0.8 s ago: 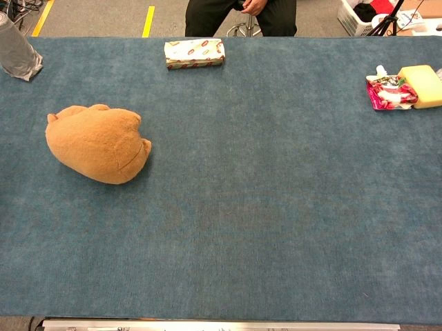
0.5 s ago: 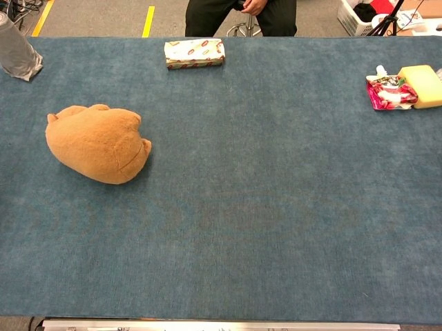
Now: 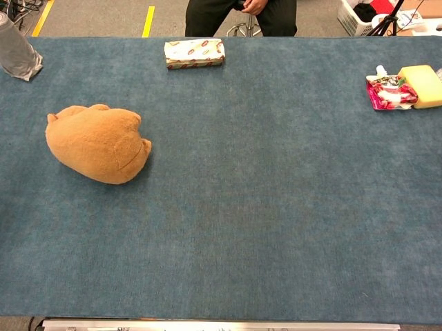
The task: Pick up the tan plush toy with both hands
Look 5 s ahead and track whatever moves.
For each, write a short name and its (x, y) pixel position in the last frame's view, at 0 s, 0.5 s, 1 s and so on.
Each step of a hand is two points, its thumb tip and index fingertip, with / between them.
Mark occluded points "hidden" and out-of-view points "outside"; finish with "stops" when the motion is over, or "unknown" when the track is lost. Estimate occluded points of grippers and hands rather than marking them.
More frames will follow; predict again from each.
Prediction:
tan plush toy: (98, 143) (98, 143) (98, 143) (98, 143) (99, 143) (105, 144) (107, 146) (97, 139) (100, 129) (120, 118) (161, 107)
left robot hand: outside (30, 164)/(56, 89) (41, 163)/(73, 94) (47, 163)/(82, 100) (50, 167)/(85, 104) (64, 167)/(99, 105) (75, 162)/(98, 112) (61, 150)/(85, 100) (68, 148)/(84, 91) (91, 146)/(98, 84) (133, 145)/(130, 78)
right robot hand: outside outside outside outside outside outside outside outside outside (376, 130)/(378, 19) (298, 144)/(268, 36)

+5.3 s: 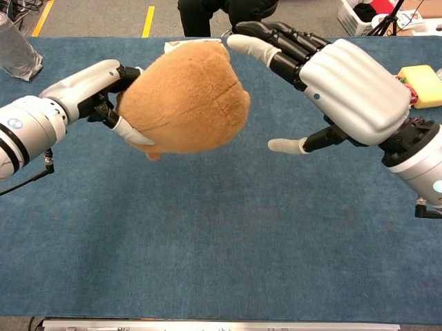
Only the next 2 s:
tan plush toy: (183, 100) (202, 105) (206, 110) (210, 117) (211, 117)
left robot hand: (154, 143)/(146, 74) (170, 150)/(164, 77) (173, 157)/(171, 82) (174, 160)/(174, 85) (175, 161)/(175, 85)
right robot hand: (269, 145)/(228, 41) (252, 140)/(204, 33) (255, 139)/(203, 34) (260, 139)/(212, 67) (263, 139)/(214, 65)

